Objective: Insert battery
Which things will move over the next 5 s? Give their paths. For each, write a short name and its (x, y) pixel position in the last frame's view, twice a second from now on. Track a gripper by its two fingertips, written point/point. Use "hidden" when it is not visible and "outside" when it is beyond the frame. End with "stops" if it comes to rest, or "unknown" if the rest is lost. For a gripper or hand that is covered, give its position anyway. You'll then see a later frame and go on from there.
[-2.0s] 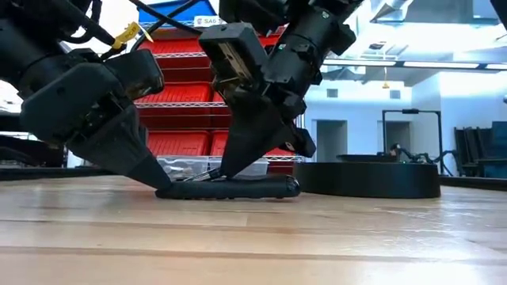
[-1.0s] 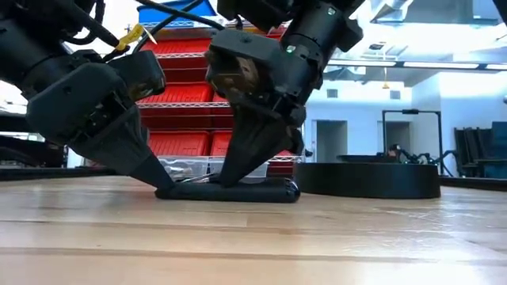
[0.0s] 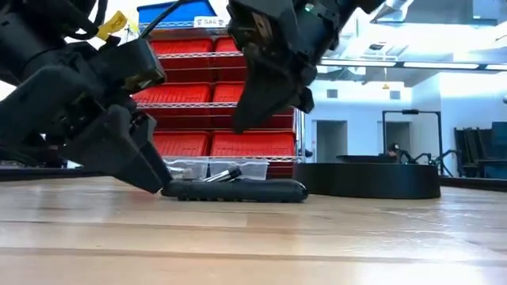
black remote control: (234, 190) (236, 186) (238, 188) (242, 188) (245, 188) stops
black and silver battery: (220, 177) (219, 175) (222, 177) (227, 176) (231, 176) (230, 176) (230, 176) (228, 177) (227, 178) stops
left gripper: (156, 192)/(171, 184) (154, 193)/(170, 192) (160, 176)/(162, 172) (167, 184)/(170, 180) (172, 192)/(175, 188) stops
right gripper: (236, 131)/(240, 127) (235, 143)/(239, 140) (242, 142)/(246, 139) (245, 149)/(249, 146) (248, 155)/(252, 152) (247, 158)/(251, 154) (246, 160)/(250, 157) (246, 162)/(250, 159) (247, 163)/(251, 160) (247, 170)/(251, 167) (241, 176)/(245, 172)

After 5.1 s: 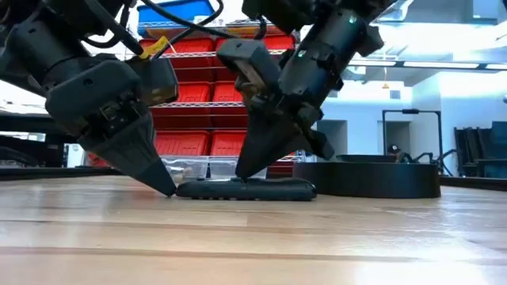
black battery cover: (367, 159) (367, 159) (367, 159) (367, 159) (360, 158) (357, 158) (359, 159) (334, 97) (310, 30) (299, 2) (298, 0)
round black tray: (367, 180) (367, 180) (367, 180) (367, 180) (361, 180) (355, 180) stops
left gripper: (170, 195)/(174, 191) (175, 190)/(179, 186) (174, 150)/(178, 146) (184, 122)/(187, 118) (193, 120)/(196, 116) (198, 115)/(201, 112) (205, 107)/(208, 104) (237, 46)/(239, 41) (262, 18)/(264, 12) (291, 6)/(291, 0) (295, 2)/(294, 0)
right gripper: (240, 177)/(244, 173) (233, 148)/(238, 145) (290, 102)/(294, 99) (352, 113)/(356, 110) (364, 151)/(371, 149) (362, 161)/(370, 159) (363, 162)/(369, 159) (346, 102)/(351, 97) (321, 37)/(322, 29) (309, 8)/(309, 1) (307, 3)/(307, 0)

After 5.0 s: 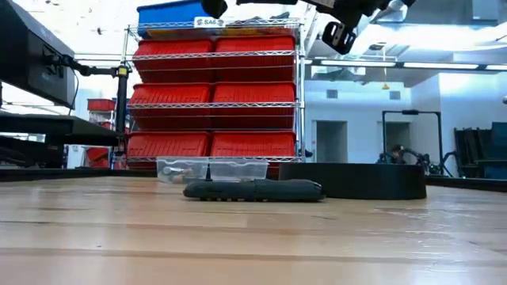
black battery cover: (298, 0) hidden hidden (201, 31) (207, 74) (216, 139) (223, 156) (223, 161) (227, 164) (229, 165) (231, 163)
left gripper: (295, 2)/(295, 0) (285, 3)/(286, 2) (245, 12)/(246, 9) (204, 22)/(206, 16) (192, 66)/(195, 58) (201, 131)/(205, 122) (205, 146)/(209, 136) (205, 151)/(210, 140) (207, 155)/(212, 145) (209, 156)/(214, 146) (212, 153)/(217, 143)
right gripper: (307, 2)/(307, 0) (314, 4)/(312, 1) (319, 19)/(319, 7) (324, 33)/(326, 12) (325, 71)/(327, 46) (319, 107)/(320, 78) (323, 113)/(326, 81) stops

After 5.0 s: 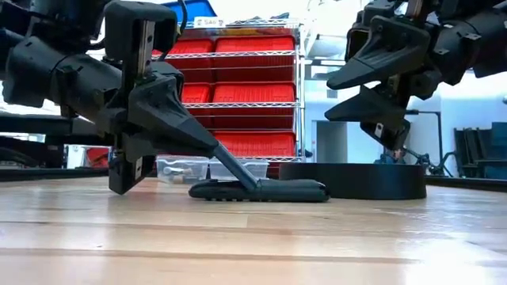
black battery cover: (232, 165) (219, 142) (225, 150) (232, 158) (236, 164) (232, 168) (230, 171) (230, 175) (230, 178) stops
left gripper: (212, 154)/(218, 145) (202, 134)/(208, 124) (208, 141)/(213, 132) (214, 148)/(219, 139) (218, 157)/(223, 145) (212, 169)/(219, 149) (207, 180)/(215, 156) (204, 188)/(212, 166) (200, 194)/(206, 169) (188, 197)/(197, 178) (172, 176)/(179, 165)
right gripper: (326, 115)/(328, 84) (327, 116)/(330, 85) (327, 117)/(330, 86) (328, 118)/(330, 86) (328, 118)/(330, 87) (328, 119)/(330, 88) (328, 120)/(330, 89) (329, 121)/(331, 90) (330, 123)/(332, 93) (334, 127)/(337, 99) (308, 157)/(307, 142)

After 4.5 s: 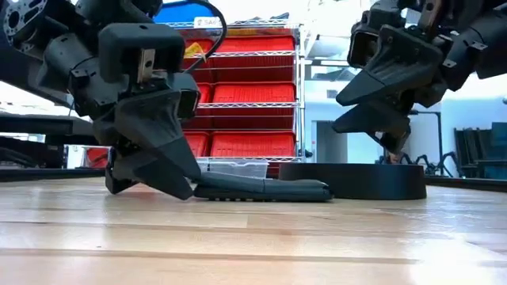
black remote control: (264, 190) (264, 190) (264, 190) (264, 190) (264, 191) (264, 191) (268, 191) (270, 191) (271, 191) (271, 191) (273, 174)
black battery cover: (230, 183) (230, 182) (230, 181) (230, 181) (230, 181) (228, 188) (233, 189) (235, 189) (237, 188) (235, 188) (237, 172)
left gripper: (188, 197)/(197, 178) (172, 176)/(179, 165) (166, 163)/(171, 158) (191, 178)/(196, 174) (200, 170)/(204, 166) (195, 188)/(200, 184) (196, 196)/(201, 191) (219, 167)/(224, 162) (242, 138)/(247, 132) (260, 168)/(259, 161) (277, 187)/(270, 179)
right gripper: (334, 127)/(337, 99) (308, 157)/(307, 142) (289, 181)/(284, 176) (292, 182)/(287, 177) (293, 181)/(288, 177) (295, 182)/(290, 177) (299, 183)/(295, 178) (317, 116)/(318, 102) (335, 49)/(342, 26) (358, 33)/(364, 7) (377, 30)/(379, 4)

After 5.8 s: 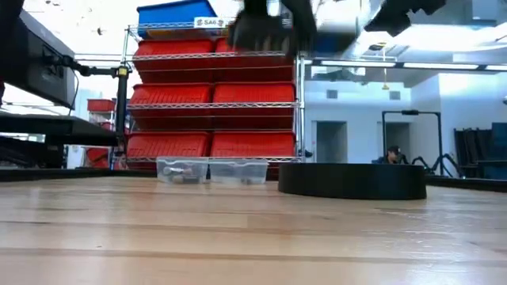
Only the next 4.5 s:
black remote control: (292, 40) hidden hidden hidden hidden (325, 47) (327, 111) hidden hidden hidden
black battery cover: (260, 36) hidden hidden hidden hidden (308, 56) (313, 118) hidden hidden hidden
left gripper: (303, 51)/(292, 46) outside outside outside outside (244, 19)/(246, 0) (229, 27)/(220, 0) (226, 29)/(215, 0) stops
right gripper: (365, 28)/(372, 0) outside outside outside outside (340, 44)/(336, 40) (347, 123)/(339, 116) (363, 162)/(344, 157) (384, 169)/(354, 163) (406, 168)/(364, 160)

